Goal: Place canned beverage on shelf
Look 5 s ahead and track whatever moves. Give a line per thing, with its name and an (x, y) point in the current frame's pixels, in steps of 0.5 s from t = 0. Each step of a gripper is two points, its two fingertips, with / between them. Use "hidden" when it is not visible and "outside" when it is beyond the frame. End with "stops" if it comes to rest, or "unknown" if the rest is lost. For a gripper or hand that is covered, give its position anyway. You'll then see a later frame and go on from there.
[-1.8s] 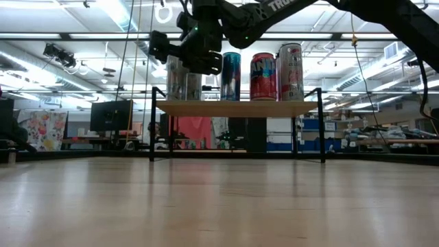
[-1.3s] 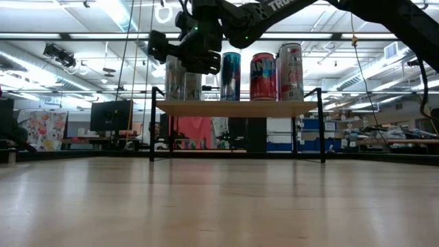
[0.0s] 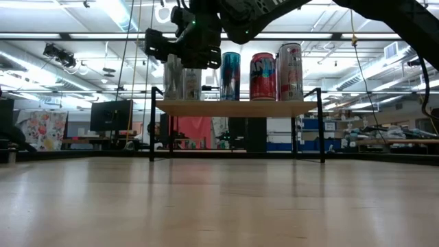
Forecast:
robot's right gripper: (162, 61)/(185, 66) (162, 48)/(186, 48) (157, 34)/(178, 34) (153, 36)/(154, 37) (160, 45)/(160, 45) (166, 49)/(166, 50) (174, 51)/(174, 51) (175, 19)/(175, 19) (174, 10)/(174, 10) (181, 17)/(181, 17) (168, 36)/(168, 36)

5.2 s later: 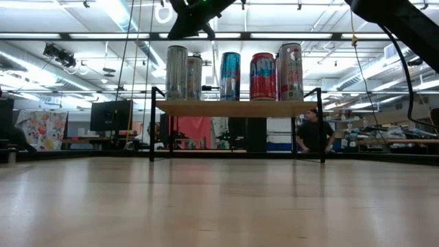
tall silver can: (177, 74) (177, 74) (177, 74) (177, 74) (177, 74) (177, 74) (177, 74) (177, 74) (181, 74) (184, 74) (186, 74)
robot's right gripper: (169, 38)/(169, 38) (173, 42)/(173, 42) (165, 28)/(166, 29) (166, 28)/(167, 29) (168, 34)/(173, 35) (169, 40)/(174, 40) (172, 43)/(175, 44) (173, 46)/(176, 47) (175, 47)/(175, 47) (179, 42)/(179, 42) (182, 44)/(182, 44)

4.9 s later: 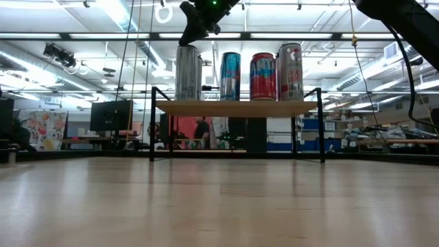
robot's right gripper: (180, 44)/(180, 44) (183, 43)/(183, 43) (186, 42)/(187, 42) (184, 41)/(187, 42) (191, 30)/(194, 31) (201, 43)/(204, 44) (203, 47)/(203, 47) (201, 50)/(201, 50) (202, 52)/(202, 52) (197, 48)/(198, 48) (197, 42)/(197, 42)

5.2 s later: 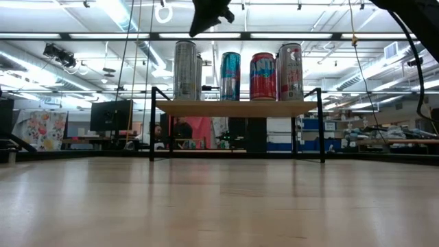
robot's right gripper: (192, 37)/(192, 37) (183, 36)/(183, 36) (184, 36)/(188, 37) (187, 34)/(194, 34) (175, 21)/(184, 22) (175, 24)/(184, 25) (174, 24)/(183, 27) (169, 19)/(181, 24) (165, 19)/(179, 25) (162, 18)/(184, 24) (159, 38)/(189, 49)

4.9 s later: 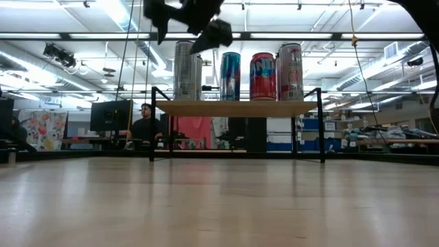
tall silver can: (185, 71) (185, 71) (185, 71) (185, 71) (185, 71) (185, 71) (185, 71) (185, 71) (181, 71) (177, 70) (172, 67)
robot's right gripper: (161, 41)/(192, 52) (161, 48)/(189, 56) (161, 53)/(188, 60) (164, 52)/(195, 60) (166, 55)/(197, 63) (169, 58)/(199, 66) (169, 64)/(197, 72) (168, 64)/(195, 73) (166, 63)/(190, 72) (167, 63)/(185, 70) (162, 59)/(180, 64)

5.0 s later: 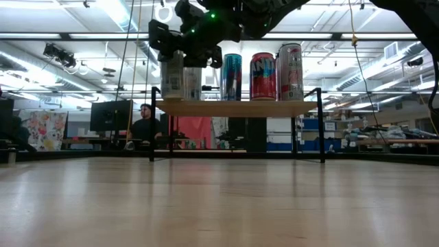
tall silver can: (172, 67) (160, 60) (147, 52) (137, 37) (136, 30) (135, 30) (156, 40) (178, 51) (182, 61) (181, 68) (181, 69)
robot's right gripper: (162, 59)/(180, 64) (161, 53)/(179, 58) (139, 43)/(156, 53) (124, 19)/(135, 34) (134, 8)/(137, 26) (126, 13)/(138, 30) (155, 31)/(174, 41) (175, 39)/(195, 47) (172, 51)/(190, 57) (173, 57)/(192, 65) (173, 58)/(193, 66)

